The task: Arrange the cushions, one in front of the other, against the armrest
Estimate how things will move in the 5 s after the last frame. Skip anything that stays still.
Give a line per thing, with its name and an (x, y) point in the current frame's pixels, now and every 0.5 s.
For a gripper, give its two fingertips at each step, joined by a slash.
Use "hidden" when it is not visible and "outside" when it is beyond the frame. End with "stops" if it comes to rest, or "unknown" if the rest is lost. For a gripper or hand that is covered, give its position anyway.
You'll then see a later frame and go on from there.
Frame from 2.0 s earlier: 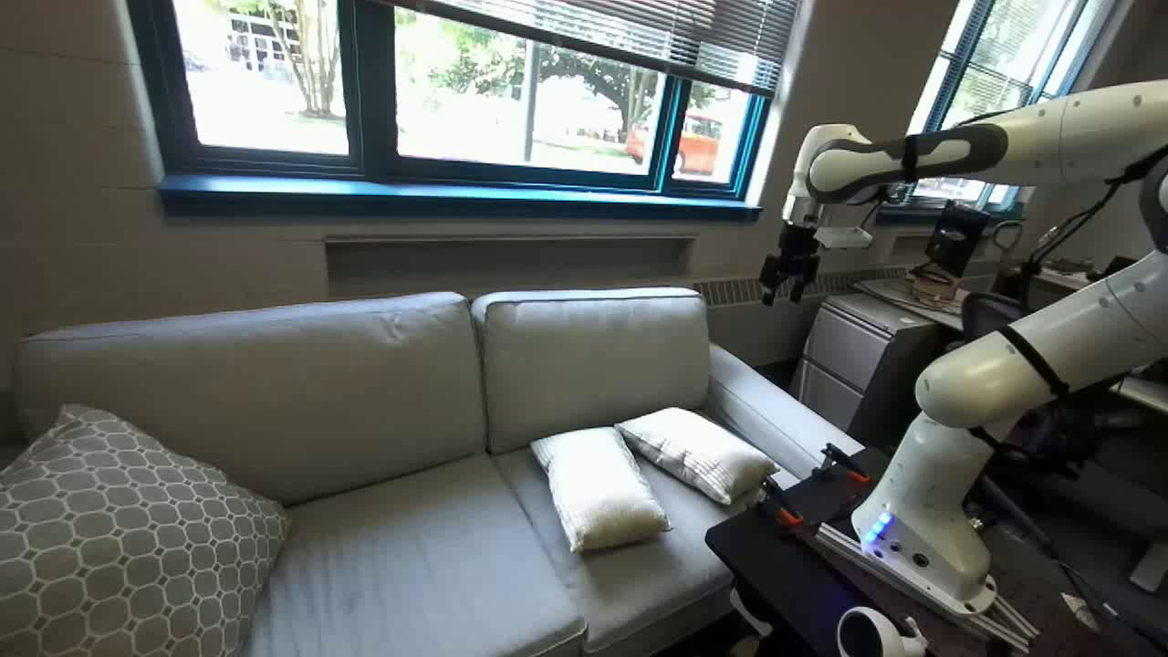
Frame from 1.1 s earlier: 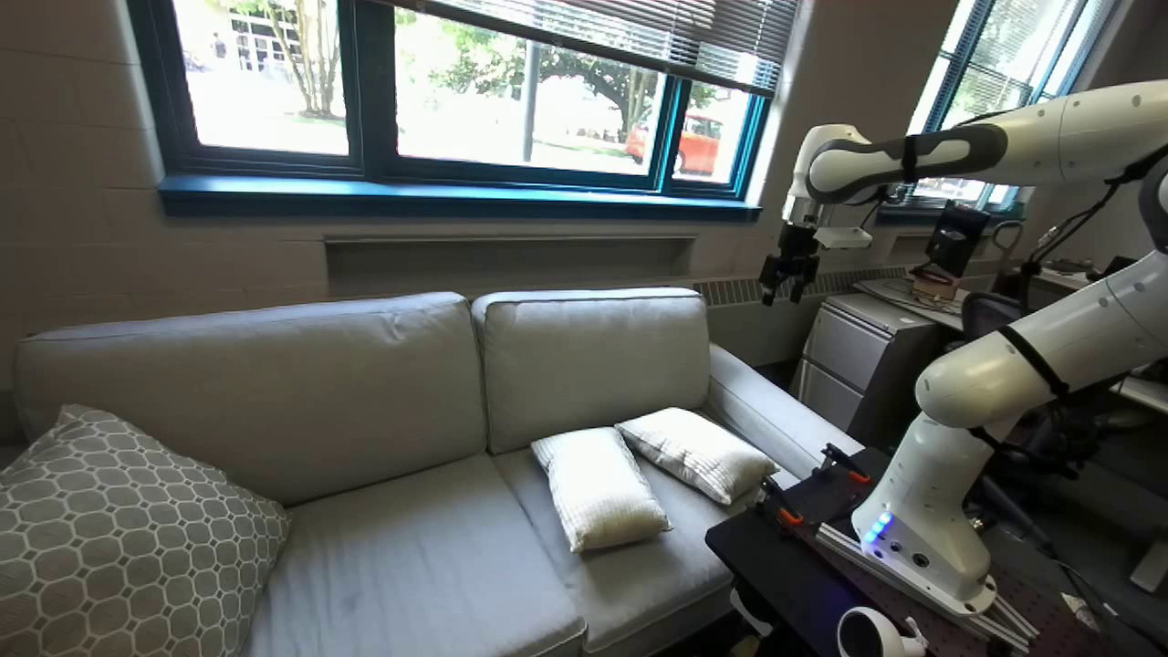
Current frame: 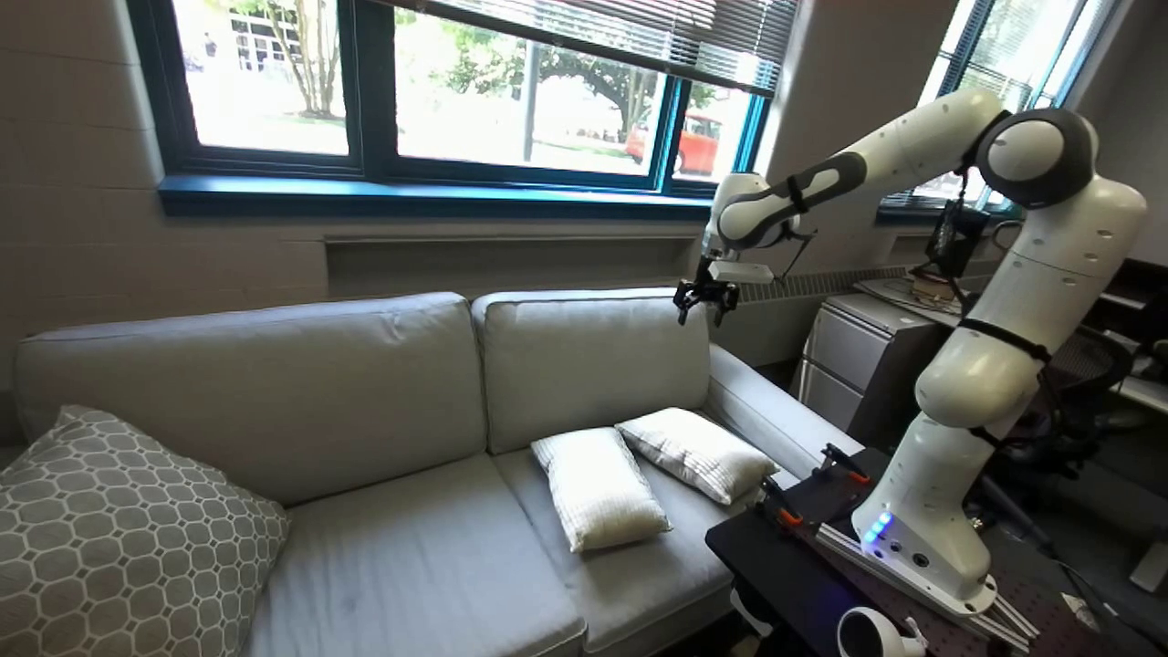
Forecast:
small white cushion: (695, 453) (695, 453) (695, 453) (695, 453) (695, 453) (695, 453) (695, 453) (697, 451) (708, 441) (716, 438) (723, 435)
gripper: (715, 323)/(683, 322) (691, 364)/(658, 362) (691, 366)/(658, 365) (676, 388)/(645, 388) (678, 421)/(650, 428) (687, 437)/(662, 451) (687, 438)/(661, 452) (684, 452)/(660, 468) (699, 427)/(681, 447) (707, 420)/(697, 429) (716, 425)/(713, 427)

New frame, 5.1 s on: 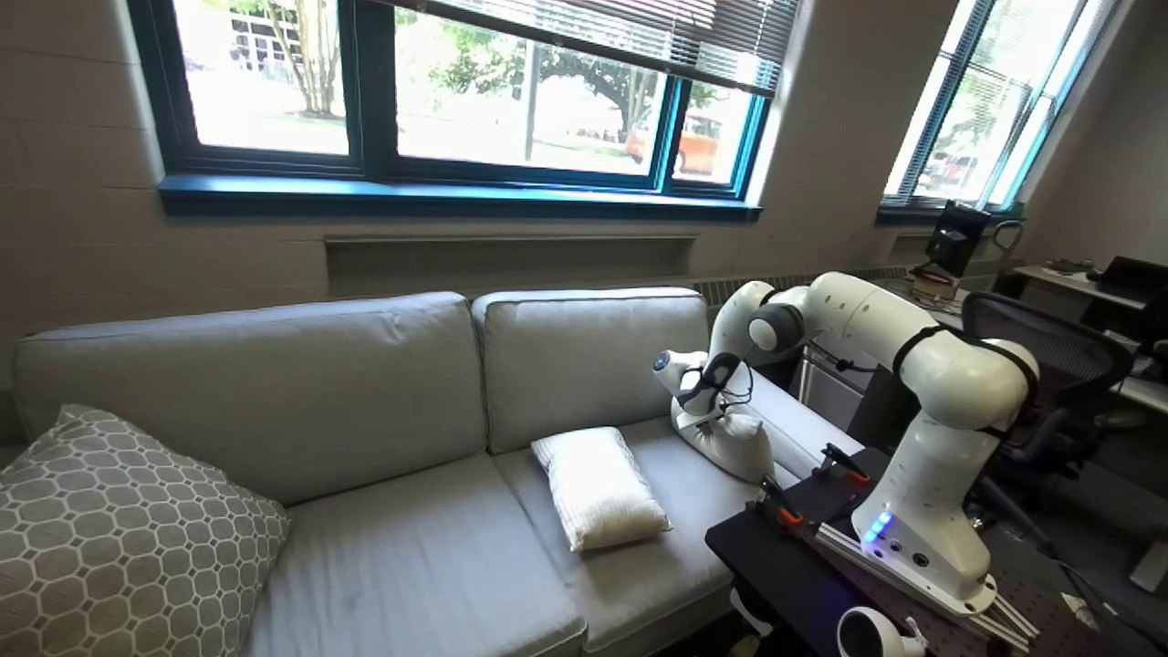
small white cushion: (725, 434) (736, 424) (745, 422) stops
gripper: (721, 420)/(718, 421) (747, 406)/(744, 407) (758, 406)/(755, 406) (765, 405)/(748, 405) (774, 401)/(749, 400) (780, 395)/(755, 391) (783, 379)/(759, 372) (746, 369)/(722, 357) (688, 376)/(666, 359) (619, 391)/(597, 368) (609, 407)/(585, 385)

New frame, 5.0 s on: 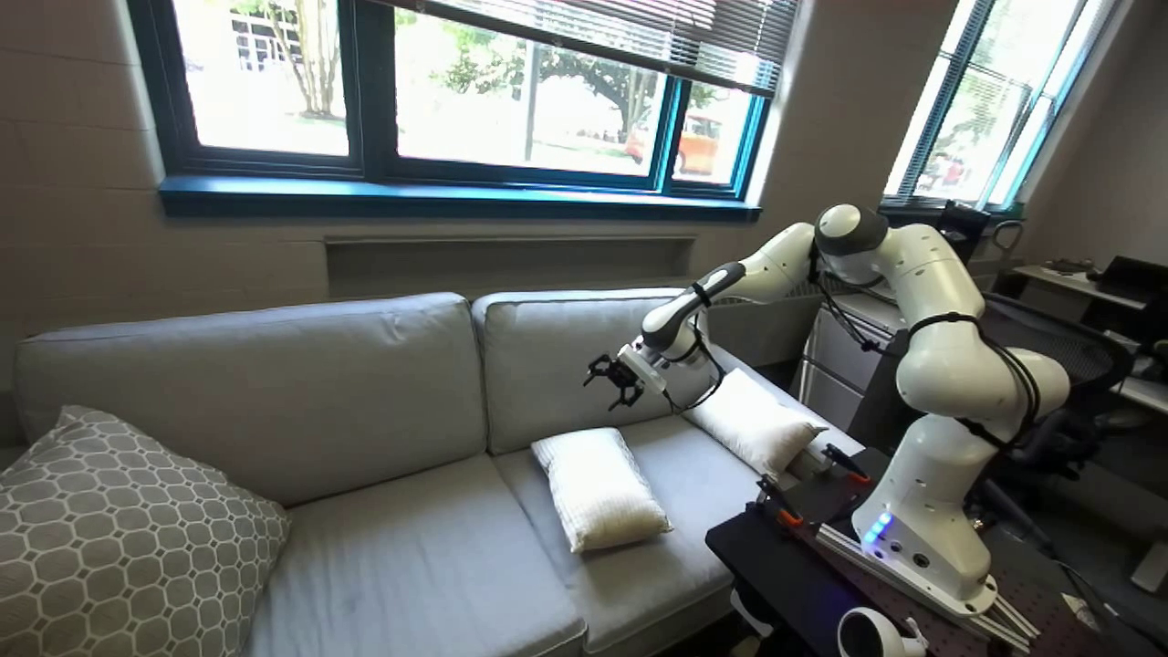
small white cushion: (599, 487) (599, 487) (599, 487) (599, 487) (597, 487) (585, 487) (575, 485) (578, 474) (599, 450) (636, 427) (681, 407)
gripper: (609, 407)/(585, 385) (650, 417)/(624, 403) (665, 439)/(637, 428) (651, 456)/(626, 442) (635, 472)/(611, 455) (603, 454)/(587, 438) (584, 446)/(579, 441) (584, 431)/(583, 429) (599, 403)/(597, 402) (638, 390)/(636, 389) (681, 360)/(679, 359)

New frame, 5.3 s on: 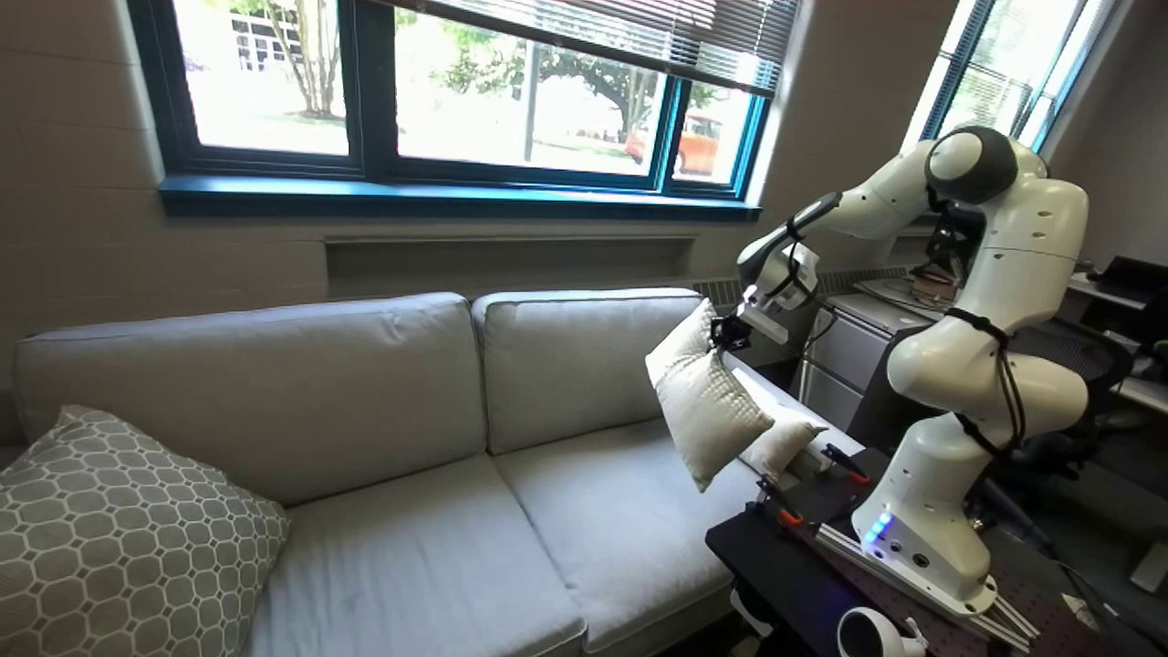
small white cushion: (704, 396) (716, 414) (727, 429) (735, 429) (741, 429) (743, 429) (746, 429) (751, 426) (755, 422) (752, 423) (693, 442)
gripper: (712, 355)/(710, 354) (746, 375)/(744, 375) (727, 397)/(725, 397) (731, 399)/(729, 398) (736, 389)/(735, 389) (731, 396)/(729, 395) (741, 398)/(740, 398) (767, 400)/(754, 397) (786, 400)/(759, 393) (796, 393)/(769, 385) (795, 377)/(768, 367)

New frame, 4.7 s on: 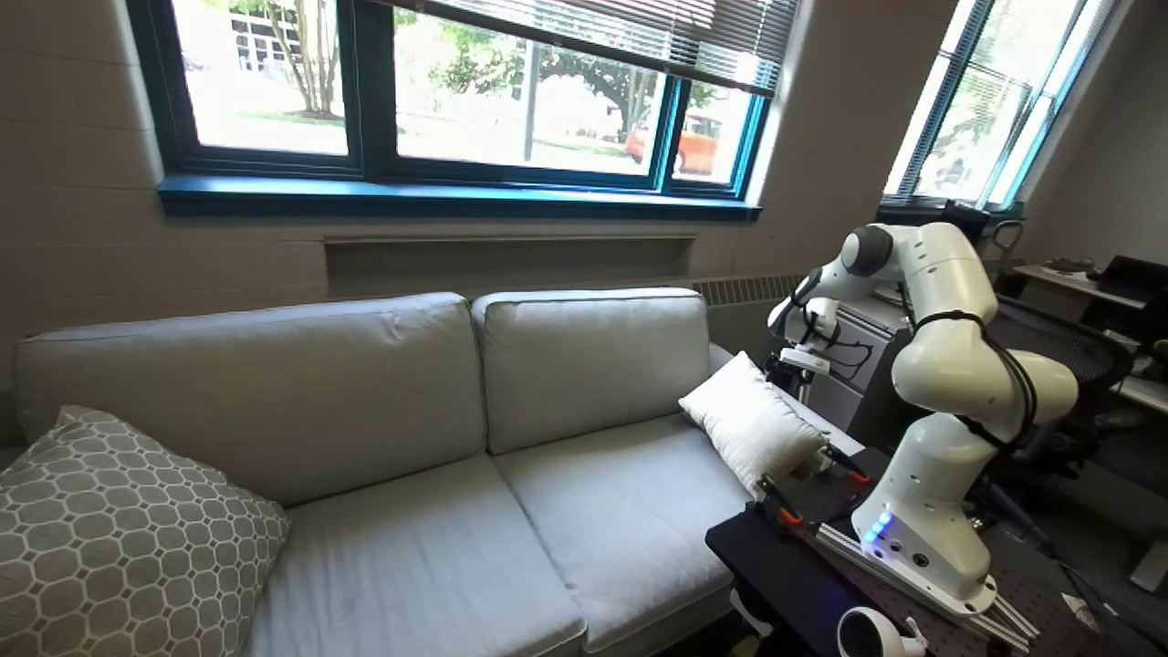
small white cushion: (750, 423) (665, 451) (661, 453) (664, 453) stops
gripper: (796, 388)/(769, 380) (792, 371)/(766, 361) (753, 360)/(728, 347) (671, 371)/(647, 355) (625, 407)/(599, 397) (621, 423)/(592, 423) (633, 433)/(605, 442) (636, 436)/(609, 446) (641, 448)/(614, 458) (662, 442)/(637, 455) (671, 447)/(659, 455)

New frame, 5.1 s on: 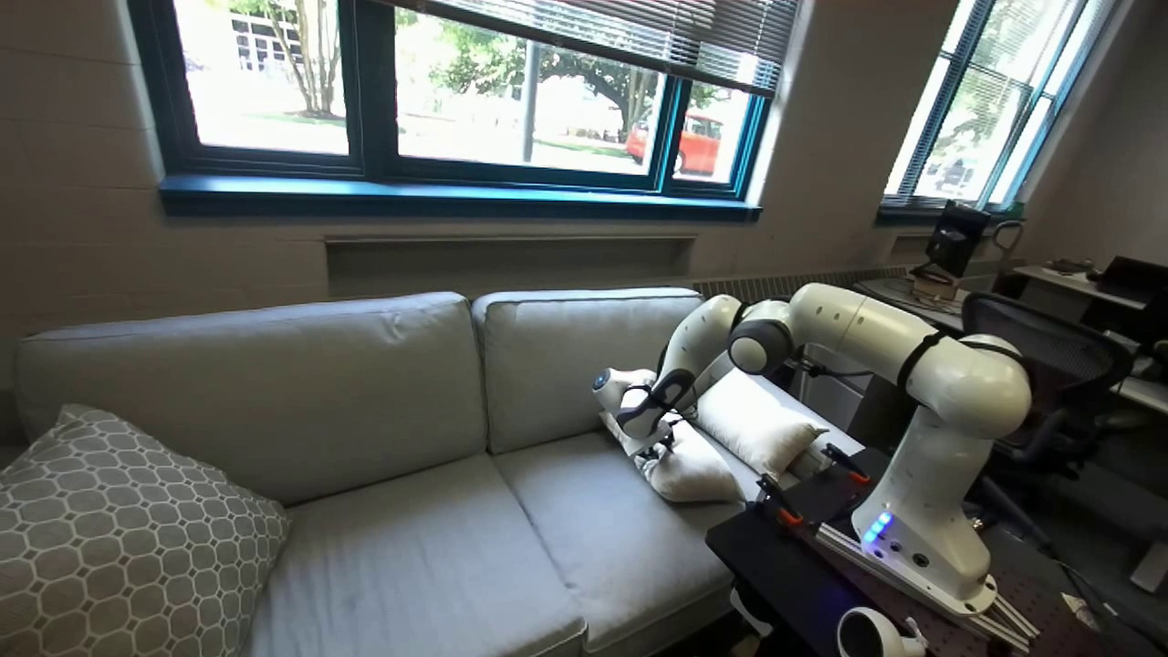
small white cushion: (672, 453) (678, 446) (690, 437) (705, 429) (715, 424) (717, 422) (716, 422) (719, 422) (731, 422) (743, 423) (750, 423)
gripper: (672, 448)/(661, 455) (673, 441)/(672, 442) (691, 435)/(690, 435) (715, 423)/(713, 423) (743, 415)/(742, 414) (749, 403)/(748, 403) (745, 409)/(745, 408) (745, 409)/(744, 408) (770, 420)/(770, 419) (780, 417)/(780, 416) (791, 416)/(791, 415)

